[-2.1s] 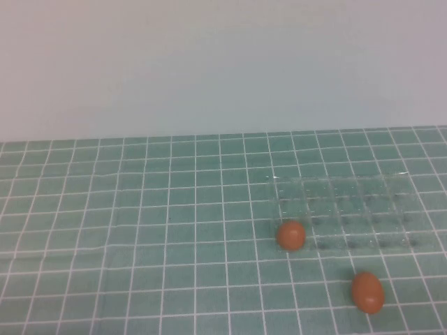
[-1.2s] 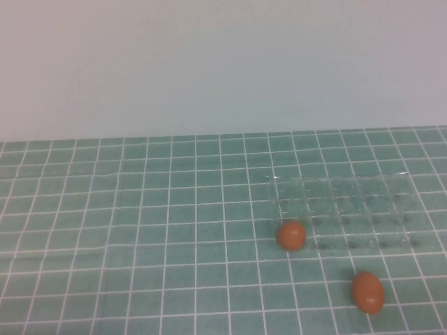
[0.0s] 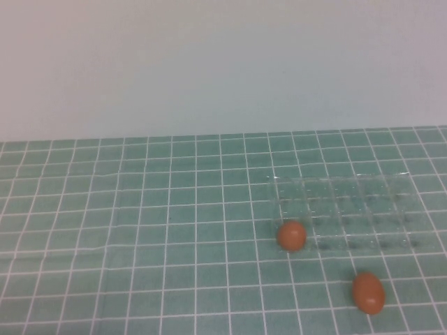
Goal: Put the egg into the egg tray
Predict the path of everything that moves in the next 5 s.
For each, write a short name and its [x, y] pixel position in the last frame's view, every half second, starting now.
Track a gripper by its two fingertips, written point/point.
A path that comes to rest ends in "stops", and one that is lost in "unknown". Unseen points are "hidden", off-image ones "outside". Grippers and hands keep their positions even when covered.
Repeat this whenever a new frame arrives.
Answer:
brown egg: [368, 292] [368, 292] [368, 292] [368, 292] [368, 292] [368, 292] [368, 292] [368, 292] [366, 245] [362, 165] [364, 173]
robot's right gripper: outside outside outside outside [434, 243]/[434, 243] [370, 264]/[376, 264] [352, 281]/[392, 277] [350, 289]/[380, 285] [349, 261]/[372, 257] [348, 158]/[371, 149] [349, 173]/[371, 162]

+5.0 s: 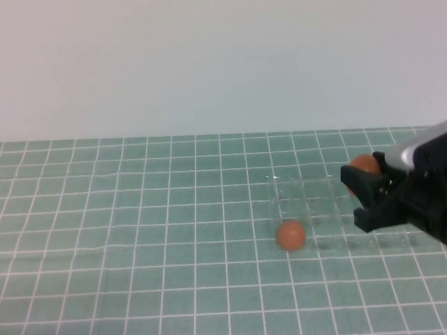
brown egg: [364, 173] [330, 207] [328, 219] [325, 231] [324, 235] stops
robot's right gripper: [349, 173]/[371, 162] [318, 209]/[337, 195] [316, 228]/[333, 216] [314, 232]/[333, 220] [312, 233]/[335, 219] [351, 189]/[352, 188] outside outside outside outside outside

